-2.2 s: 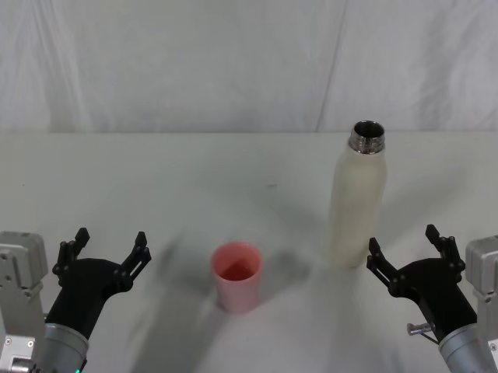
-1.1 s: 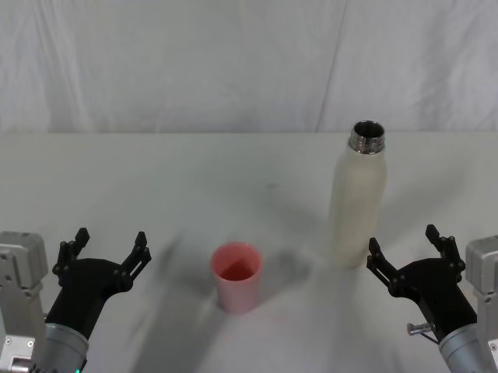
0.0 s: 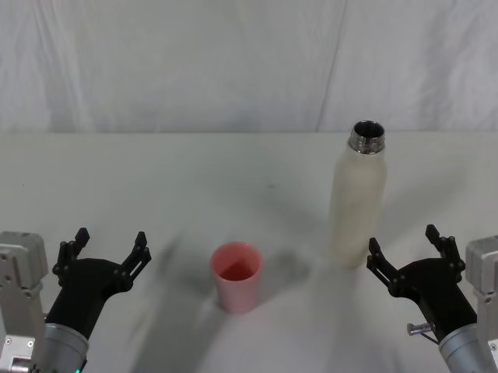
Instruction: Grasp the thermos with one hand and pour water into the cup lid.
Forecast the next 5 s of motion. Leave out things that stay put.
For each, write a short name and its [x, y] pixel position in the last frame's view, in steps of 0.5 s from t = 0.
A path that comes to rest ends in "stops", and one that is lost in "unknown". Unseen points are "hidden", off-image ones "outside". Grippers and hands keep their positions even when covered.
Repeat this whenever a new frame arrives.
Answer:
robot's right gripper: [405, 243] [405, 243] [405, 243] [405, 243] [393, 243] [375, 239] [365, 229] [365, 224] [365, 220] [368, 219] [366, 214]

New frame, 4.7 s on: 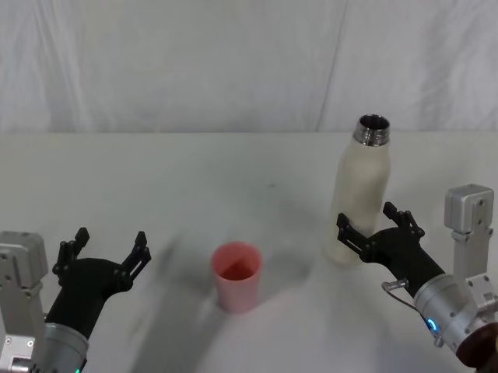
white thermos bottle: [359, 194] [359, 193] [353, 194] [350, 195] [348, 195] [347, 196] [347, 196] [347, 195] [353, 188] [349, 188] [342, 191]
robot's right gripper: [367, 217] [365, 213] [355, 212] [349, 209] [345, 207] [343, 207] [344, 207] [344, 207] [350, 199] [358, 196] [353, 195]

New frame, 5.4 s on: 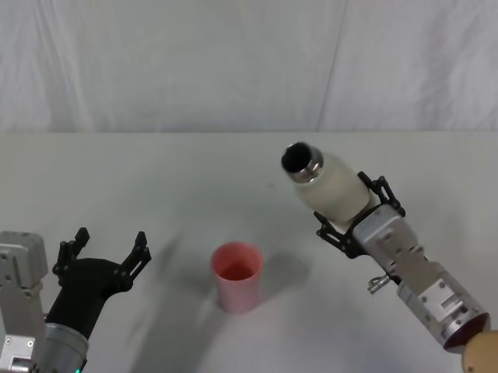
white thermos bottle: [336, 193] [321, 203] [319, 216] [318, 216] [317, 216] [316, 214] [315, 212] stops
robot's right gripper: [344, 200] [335, 208] [331, 216] [330, 217] [330, 214] [328, 210] [327, 207] [327, 208] [326, 206] stops

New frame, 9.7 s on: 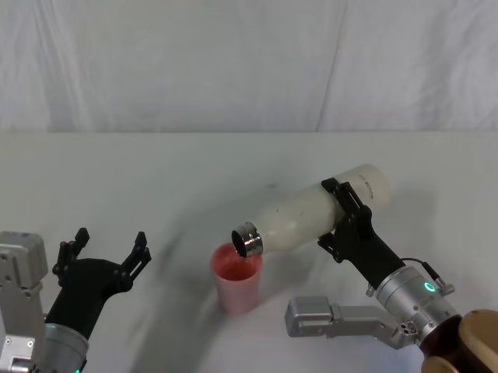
white thermos bottle: [314, 211] [314, 211] [313, 210] [312, 210] [311, 211] [312, 212] [313, 213] [314, 212] [316, 207] [320, 198] [341, 183]
robot's right gripper: [326, 206] [326, 206] [326, 206] [324, 205] [323, 206] [324, 207] [326, 208] [325, 207] [328, 202] [332, 196] [351, 186]

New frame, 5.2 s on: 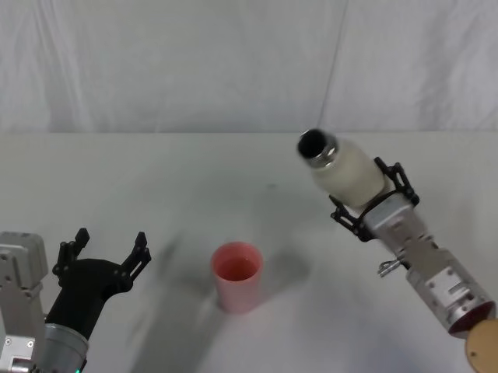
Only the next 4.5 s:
white thermos bottle: [352, 176] [383, 180] [393, 181] [393, 183] [391, 184] [392, 180] [390, 177] [389, 181] stops
robot's right gripper: [363, 183] [385, 187] [392, 193] [386, 197] [389, 195] [389, 191] [386, 189] [385, 192] stops

